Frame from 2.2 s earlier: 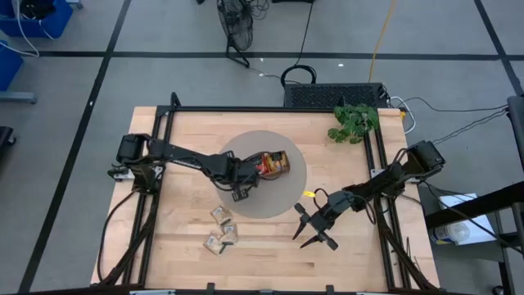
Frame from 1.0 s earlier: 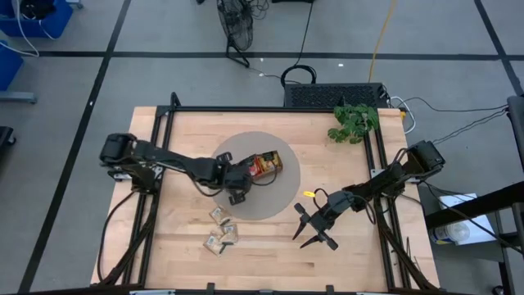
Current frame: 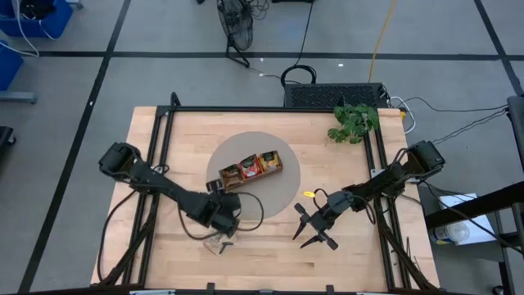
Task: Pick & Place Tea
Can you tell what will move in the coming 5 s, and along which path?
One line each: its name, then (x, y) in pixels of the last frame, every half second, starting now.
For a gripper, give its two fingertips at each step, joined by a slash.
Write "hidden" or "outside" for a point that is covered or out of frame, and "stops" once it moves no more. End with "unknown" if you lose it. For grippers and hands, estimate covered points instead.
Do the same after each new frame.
green and beige tea bag: (229, 232) (229, 232) (229, 232) (229, 231) (231, 228) (232, 225) (238, 227) (262, 247) (262, 247) (260, 252) (259, 256)
robot's left gripper: (228, 197)/(231, 208) (233, 173)/(235, 178) (234, 173)/(236, 177) (220, 214)/(222, 220) (213, 212)/(216, 220) (220, 209)/(221, 215) (224, 224)/(224, 225) (257, 250)/(257, 250) (256, 247)/(256, 247) (254, 253)/(254, 253) (264, 249)/(263, 249)
robot's right gripper: (299, 248)/(292, 241) (299, 248)/(292, 241) (299, 248)/(292, 241) (299, 248)/(293, 241) (299, 248)/(293, 241) (299, 249)/(293, 242) (295, 245)/(290, 237) (281, 238)/(279, 230) (278, 251)/(275, 243) (282, 256)/(277, 249) (266, 244)/(263, 237)

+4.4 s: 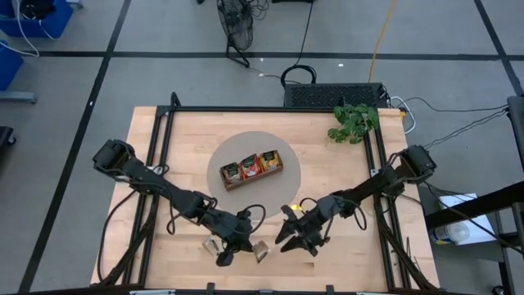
green and beige tea bag: (260, 251) (260, 255) (259, 260) (258, 265) (258, 264) (258, 260) (253, 256) (244, 244) (237, 223) (232, 209) (229, 201)
robot's left gripper: (254, 251)/(254, 251) (262, 249)/(262, 249) (255, 257)/(255, 257) (253, 261)/(253, 261) (252, 261)/(252, 261) (254, 255)/(254, 256) (245, 255)/(244, 256) (241, 240)/(240, 241) (234, 226)/(233, 227) (229, 200)/(228, 201) (227, 200)/(227, 201)
robot's right gripper: (280, 253)/(275, 246) (274, 258)/(270, 251) (264, 246)/(262, 239) (261, 265)/(257, 260) (262, 268)/(260, 265) (263, 270)/(263, 270) (254, 246)/(254, 246) (245, 218)/(245, 218) (243, 201)/(243, 201) (236, 197)/(234, 190) (235, 199)/(230, 189)

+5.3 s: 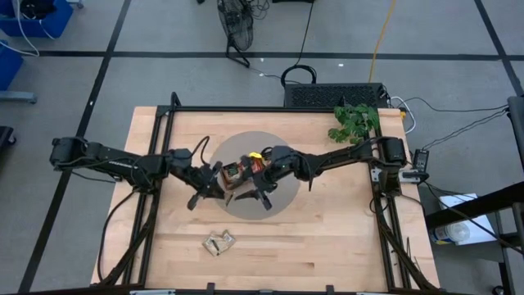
green and beige tea bag: (228, 197) (228, 197) (228, 197) (228, 196) (231, 191) (231, 179) (229, 176) stops
robot's left gripper: (228, 199)/(227, 199) (228, 199)/(227, 199) (228, 198)/(228, 199) (229, 198)/(229, 198) (233, 186)/(230, 195) (230, 166)/(227, 181) stops
robot's right gripper: (233, 200)/(229, 191) (230, 201)/(226, 194) (229, 198)/(229, 198) (227, 194)/(227, 194) (227, 190)/(227, 190) (229, 171)/(229, 171) (231, 170)/(231, 170) (230, 174)/(230, 174) (231, 174)/(231, 174) (229, 173)/(231, 169) (226, 202)/(225, 194)

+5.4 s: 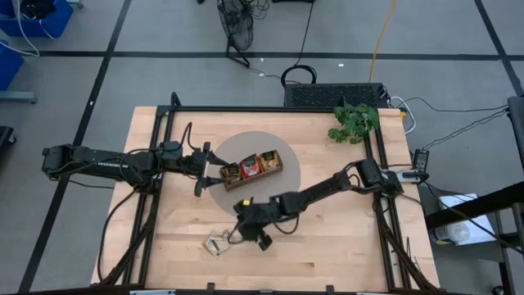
green and beige tea bag: (224, 240) (224, 240) (224, 240) (224, 240) (223, 240) (224, 245) (233, 232) (243, 205) (246, 197) stops
robot's left gripper: (230, 165)/(227, 181) (230, 165)/(227, 181) (230, 165)/(227, 181) (230, 165)/(227, 181) (230, 165)/(227, 181) (230, 165)/(227, 181) (230, 165)/(228, 180) (230, 161)/(227, 176) (239, 172)/(236, 187) (244, 186)/(239, 203) (255, 191)/(249, 208)
robot's right gripper: (240, 237)/(234, 227) (232, 245)/(225, 233) (229, 248)/(222, 236) (229, 243)/(223, 230) (229, 247)/(224, 237) (227, 244)/(226, 244) (237, 237)/(236, 237) (250, 201)/(250, 200) stops

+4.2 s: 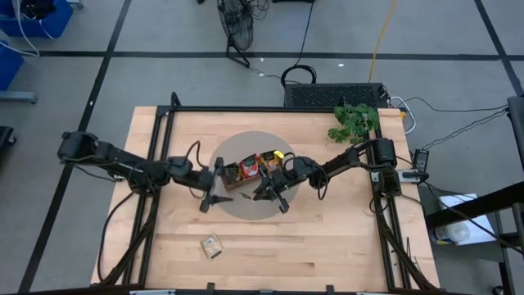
green and beige tea bag: (246, 196) (245, 196) (245, 196) (245, 195) (243, 188) (230, 175) (232, 173) (232, 174) (232, 175) (231, 175) hidden
robot's left gripper: (240, 183)/(235, 200) (254, 189)/(249, 206) (252, 190)/(246, 207) (249, 191)/(245, 205) (247, 187)/(247, 187) (234, 175)/(234, 175) (231, 175)/(231, 175) (230, 173)/(230, 173) (231, 173)/(232, 175) (228, 165)/(231, 172) (232, 181)/(232, 181)

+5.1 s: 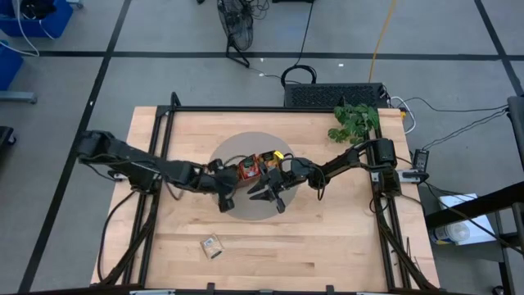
robot's left gripper: (236, 185)/(236, 185) (234, 182)/(234, 182) (233, 182)/(233, 182) (233, 181)/(233, 181) (232, 180)/(233, 182) (231, 176)/(233, 180) (218, 226)/(218, 230) (205, 234)/(209, 244) (204, 240)/(207, 249) (207, 234)/(207, 235) (216, 166)/(216, 166)
robot's right gripper: (248, 198)/(247, 194) (248, 198)/(247, 194) (248, 198)/(247, 194) (248, 198)/(247, 194) (249, 199)/(247, 195) (249, 199)/(247, 195) (250, 203)/(248, 200) (251, 206)/(249, 203) (252, 210)/(249, 206) stops

